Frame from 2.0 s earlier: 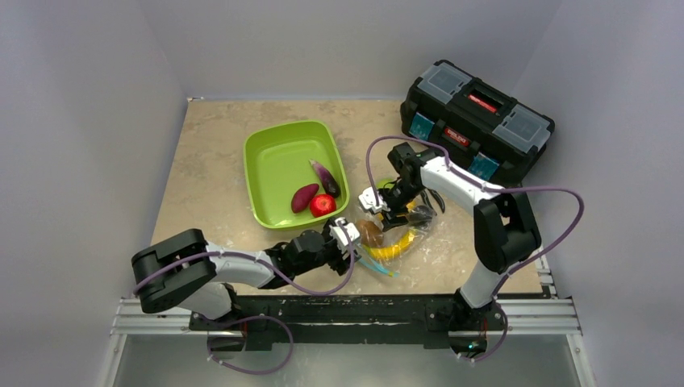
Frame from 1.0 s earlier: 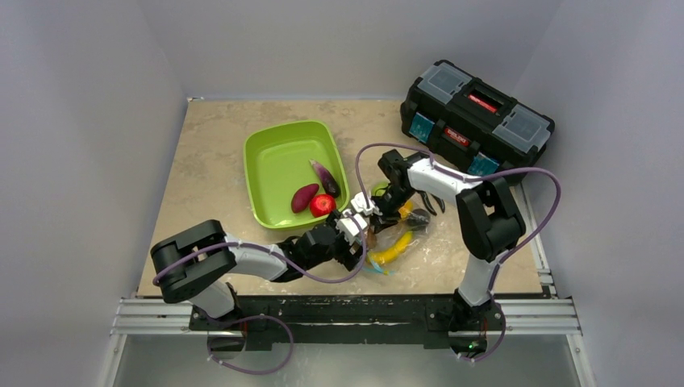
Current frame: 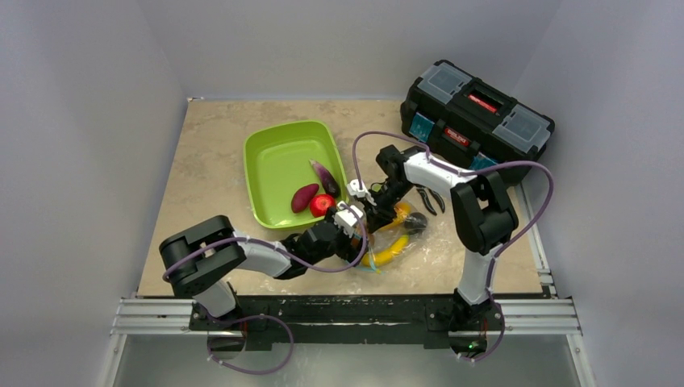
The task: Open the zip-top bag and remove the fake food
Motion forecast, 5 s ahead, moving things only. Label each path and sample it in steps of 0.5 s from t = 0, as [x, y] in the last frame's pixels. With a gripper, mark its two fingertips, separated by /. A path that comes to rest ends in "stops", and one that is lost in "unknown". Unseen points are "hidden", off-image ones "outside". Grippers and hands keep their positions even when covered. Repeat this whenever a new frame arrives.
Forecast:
brown potato: [366, 236] [363, 238] [365, 238] [361, 240] [355, 243] [348, 244] [328, 236] [306, 209] [290, 193] [288, 189] [289, 184]
robot's left gripper: [348, 225]/[370, 246] [351, 224]/[372, 246] [353, 222]/[374, 244] [353, 224]/[371, 245] [350, 226]/[367, 248] [344, 236]/[358, 260] [328, 228]/[343, 252] [299, 206]/[321, 220] [284, 197]/[309, 196] [274, 195]/[302, 186] [276, 187]/[303, 177]
robot's right gripper: [369, 232]/[367, 229] [369, 232]/[369, 230] [370, 233]/[370, 231] [371, 235]/[370, 233] [371, 238]/[370, 236] [372, 239]/[371, 236] [375, 241]/[372, 234] [380, 241]/[376, 231] stops

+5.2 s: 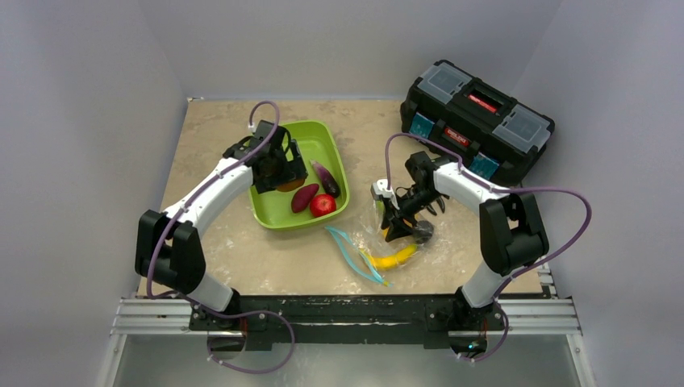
brown potato: [290, 182] [288, 184] [287, 185] [286, 190] [278, 196] [270, 192] stops
robot's left gripper: [275, 188]/[304, 177] [273, 190]/[303, 178] [274, 191]/[304, 180] [274, 191]/[304, 181] [275, 189]/[304, 180] [292, 196]/[315, 193] [315, 226]/[330, 243] [335, 240]/[347, 256] [344, 243]/[356, 256] [350, 245]/[360, 251] [346, 249]/[354, 248]
robot's right gripper: [386, 240]/[382, 229] [386, 240]/[382, 229] [386, 240]/[382, 229] [387, 242]/[383, 230] [387, 241]/[383, 230] [391, 241]/[384, 225] [396, 264]/[385, 246] [399, 264]/[393, 251] [398, 264]/[393, 251] stops

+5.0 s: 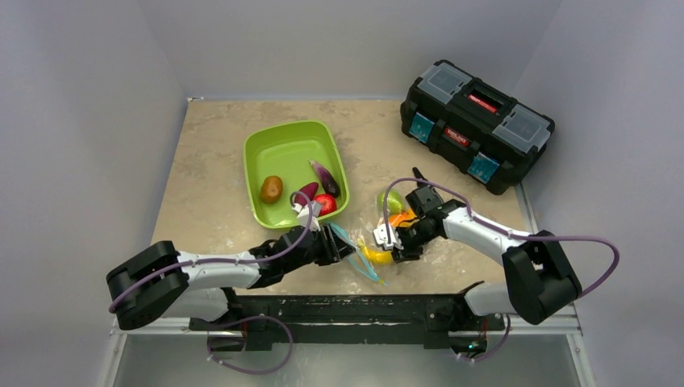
yellow banana: [385, 255] [384, 254] [384, 254] [383, 255] [383, 255] [382, 256] [381, 257] [375, 256] [370, 256] [363, 253] [354, 248]
robot's left gripper: [347, 250]/[354, 248] [351, 253]/[355, 251] [343, 254]/[345, 253] [355, 249]/[357, 248] [356, 253]/[361, 250] [359, 252]/[367, 248] [359, 254]/[371, 247] [361, 255]/[368, 250] [347, 249]/[355, 245] [334, 243]/[343, 241] [330, 232]/[339, 232]

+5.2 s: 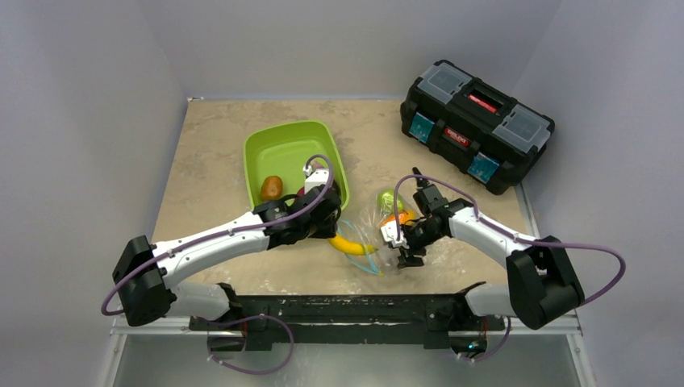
yellow banana: [351, 246] [333, 232] [315, 218] [303, 204] [296, 186] [299, 174] stops
orange mango: [398, 220] [398, 220] [398, 220] [398, 220] [398, 220] [397, 223] [395, 226] [394, 226] [394, 226] [389, 226] [384, 228]
robot's left gripper: [325, 225]/[334, 226] [310, 207]/[320, 209] [293, 191]/[302, 195] [275, 176]/[284, 178] [269, 169]/[278, 169] [265, 170]/[286, 163] [255, 168]/[278, 155] [290, 200]/[308, 197] [320, 235]/[330, 236] [342, 247]/[349, 248] [348, 249]/[354, 250]
robot's right gripper: [396, 267]/[389, 248] [397, 267]/[390, 248] [397, 267]/[390, 248] [397, 268]/[390, 249] [398, 268]/[391, 249] [399, 268]/[392, 249] [401, 257]/[395, 237] [401, 231]/[397, 211] [405, 229]/[402, 212] [405, 230]/[403, 216] [405, 231]/[403, 222]

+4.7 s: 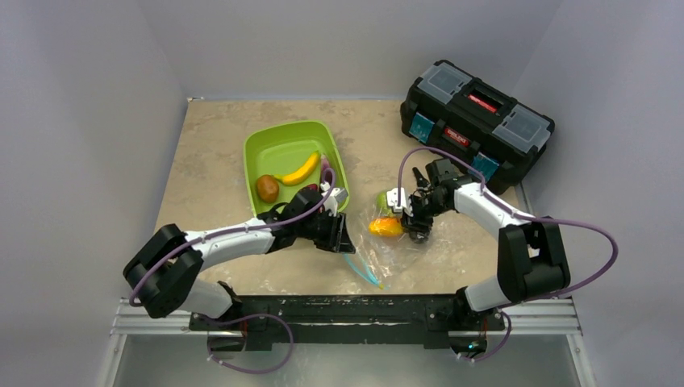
orange mango: [387, 227] [383, 229] [382, 231] [380, 231] [379, 232] [376, 236] [373, 240] [371, 243] stops
dark round fruit: [419, 232] [421, 231] [422, 231] [423, 231] [423, 230] [422, 235] [420, 240] [419, 244] stops
robot's left gripper: [348, 248]/[354, 250] [348, 246]/[354, 248] [349, 241]/[352, 242] [345, 246]/[346, 246] [346, 254]/[346, 254] [349, 249]/[353, 249] [351, 240]/[364, 241] [349, 240]/[365, 241] [353, 243]/[368, 244] stops
robot's right gripper: [405, 230]/[403, 219] [405, 229]/[404, 226] [409, 234]/[405, 219] [393, 241]/[385, 225] [391, 237]/[384, 222] [389, 239]/[382, 223] [386, 244]/[379, 232] [384, 246]/[378, 233] stops

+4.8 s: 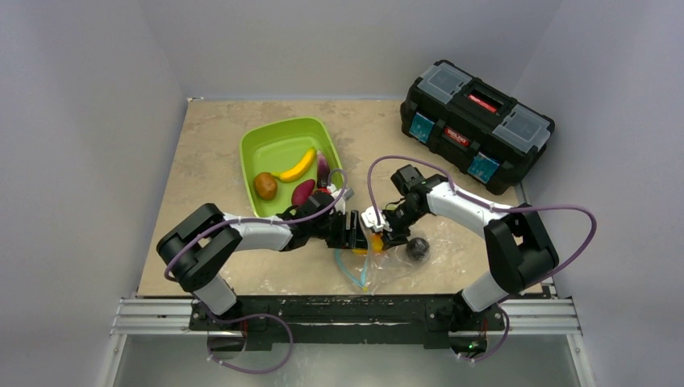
orange mango: [369, 245] [369, 245] [371, 247] [365, 248] [344, 244] [325, 226] [308, 207] [298, 190] [290, 174] [280, 159] [279, 161]
robot's left gripper: [356, 246]/[370, 247] [358, 248]/[370, 248] [356, 244]/[367, 245] [348, 245]/[359, 248] [331, 239]/[342, 245] [310, 226]/[322, 232] [288, 207]/[301, 211] [278, 188]/[292, 187] [275, 182]/[289, 178] [267, 164]/[281, 159] [259, 162]/[282, 152]

